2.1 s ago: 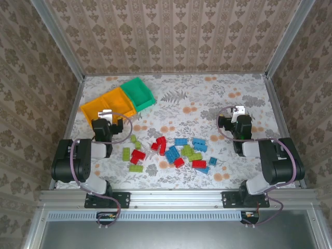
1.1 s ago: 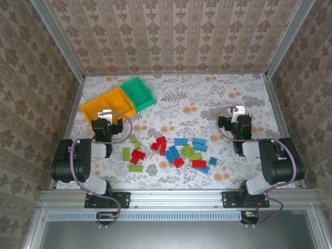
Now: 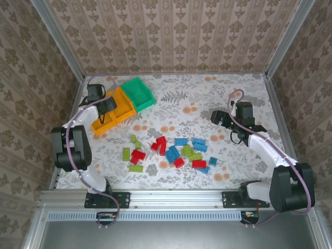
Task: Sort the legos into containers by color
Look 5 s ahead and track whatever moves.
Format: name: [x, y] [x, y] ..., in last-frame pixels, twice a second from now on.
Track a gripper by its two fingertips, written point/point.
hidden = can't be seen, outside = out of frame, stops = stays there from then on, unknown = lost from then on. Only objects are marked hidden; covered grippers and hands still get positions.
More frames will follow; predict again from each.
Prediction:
orange bin: [97, 115] [111, 111] [125, 107] [138, 108] [144, 110] [145, 115] [145, 117] stops
orange bin: [118, 105] [133, 105] [148, 105] [161, 107] [167, 111] [168, 114] stops
green bin: [138, 94] [154, 99] [171, 104] [184, 107] [190, 111] [192, 113] stops
long blue brick: [199, 141] [199, 141] [199, 141] [199, 141] [199, 141] [199, 141] [197, 135] [195, 125] [193, 117] [192, 118] [191, 119]
robot's left gripper: [100, 109]/[111, 104] [115, 111]/[119, 109] [134, 109]/[139, 108] [147, 112]/[153, 111] [154, 115]/[159, 114] [155, 122]/[163, 120] [148, 118]/[164, 114] [136, 122]/[153, 118] [122, 137]/[140, 134] [118, 145]/[137, 143] [129, 144]/[142, 143]
robot's right gripper: [214, 115]/[230, 120] [212, 122]/[228, 126] [204, 132]/[220, 135] [195, 139]/[211, 142] [192, 139]/[208, 142] [191, 139]/[206, 142] [194, 139]/[204, 141] [192, 123]/[203, 125] [189, 114]/[199, 115] [186, 112]/[199, 113] [184, 112]/[199, 114]

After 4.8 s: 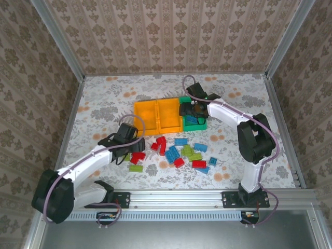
long blue brick: [200, 147] [200, 147] [200, 147] [200, 147] [200, 147] [200, 147] hidden hidden [193, 115] stops
robot's left gripper: [125, 145]/[140, 143] [134, 145]/[143, 144] [138, 142]/[142, 142] [140, 123]/[143, 123] [144, 115]/[147, 115] [143, 114]/[151, 114] [138, 114]/[154, 114] [125, 130]/[143, 129] [124, 140]/[139, 139] [128, 142]/[142, 143] [135, 140]/[139, 140]
robot's right gripper: [184, 112]/[199, 113] [185, 112]/[201, 113] [191, 117]/[207, 118] [198, 132]/[215, 133] [197, 145]/[213, 148] [193, 147]/[209, 150] [195, 145]/[206, 148] [192, 118]/[203, 120] [187, 111]/[201, 113] [188, 111]/[204, 113] [195, 117]/[212, 119]

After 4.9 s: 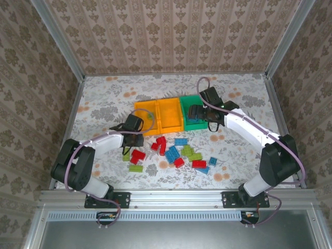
long red brick: [199, 164] [199, 164] [199, 164] [199, 164] [199, 164] hidden hidden hidden hidden [172, 119] [172, 119]
robot's left gripper: [135, 141]/[139, 141] [138, 126]/[142, 126] [141, 117]/[147, 117] [142, 117]/[153, 118] [141, 118]/[152, 119] [139, 120]/[150, 121] [136, 121]/[148, 122] [136, 126]/[148, 127] [137, 136]/[149, 138] [131, 146]/[144, 148] [133, 150]/[147, 154]
robot's right gripper: [193, 113]/[210, 115] [199, 134]/[216, 135] [197, 146]/[214, 147] [194, 163]/[211, 164] [191, 165]/[209, 166] [192, 166]/[207, 166] [191, 161]/[203, 160] [180, 129]/[192, 129] [169, 116]/[180, 116] [163, 115]/[179, 114] [167, 110]/[184, 109]

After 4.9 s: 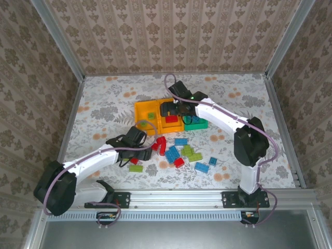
small blue brick: [213, 161] [213, 161] [213, 161] [213, 161] [213, 161] [213, 161] [213, 161] [214, 162] hidden [195, 114] [196, 115]
robot's left gripper: [134, 149]/[147, 153] [132, 151]/[147, 154] [131, 150]/[146, 153] [132, 152]/[146, 154] [134, 150]/[145, 151] [138, 132]/[149, 133] [158, 113]/[168, 115] [162, 110]/[177, 115] [156, 115]/[173, 120] [131, 135]/[150, 137] [117, 152]/[135, 149]
robot's right gripper: [165, 111]/[181, 111] [181, 111]/[198, 112] [189, 120]/[207, 121] [197, 129]/[215, 129] [205, 152]/[222, 154] [209, 157]/[222, 160] [211, 158]/[219, 160] [210, 153]/[217, 154] [197, 114]/[203, 114] [188, 110]/[200, 110] [186, 106]/[202, 107]

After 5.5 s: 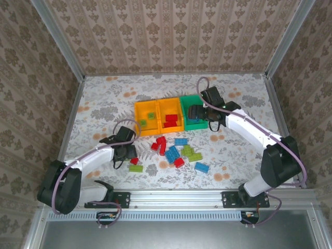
long green brick: [126, 154] hidden hidden hidden [151, 123] stops
small green brick: [187, 150] [187, 150] [187, 150] [187, 150] hidden hidden hidden [145, 113] [147, 112] [149, 112] [150, 112]
robot's left gripper: [120, 156]/[131, 153] [125, 153]/[130, 152] [131, 123]/[136, 122] [142, 115]/[149, 114] [140, 114]/[152, 114] [132, 118]/[147, 118] [121, 127]/[137, 125] [118, 142]/[135, 140] [124, 153]/[139, 152] [128, 159]/[142, 159] [129, 160]/[140, 161]
robot's right gripper: [192, 113]/[209, 114] [201, 127]/[217, 128] [197, 133]/[208, 135] [192, 150]/[204, 150] [183, 153]/[196, 152] [185, 154]/[192, 153] [179, 142]/[185, 141] [149, 120]/[154, 119] [144, 117]/[154, 117] [147, 114]/[160, 114] [174, 111]/[187, 113]

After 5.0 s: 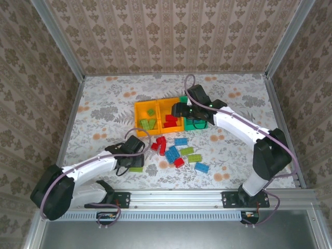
small red brick: [179, 162] [179, 162] [179, 162] [179, 162] hidden hidden hidden hidden hidden [176, 121] [176, 121]
robot's left gripper: [129, 160]/[140, 161] [131, 159]/[137, 159] [146, 126]/[151, 126] [165, 111]/[170, 112] [162, 109]/[178, 110] [141, 117]/[159, 118] [116, 139]/[135, 137] [120, 159]/[139, 156] [124, 165]/[143, 165] [130, 166]/[145, 166] [131, 166]/[142, 166]
robot's right gripper: [174, 111]/[187, 113] [192, 115]/[205, 118] [201, 129]/[214, 132] [194, 146]/[206, 145] [179, 165]/[192, 159] [175, 167]/[187, 160] [176, 164]/[182, 161] [175, 125]/[182, 123] [167, 116]/[178, 115] [166, 115]/[181, 114] [179, 112]/[195, 112]

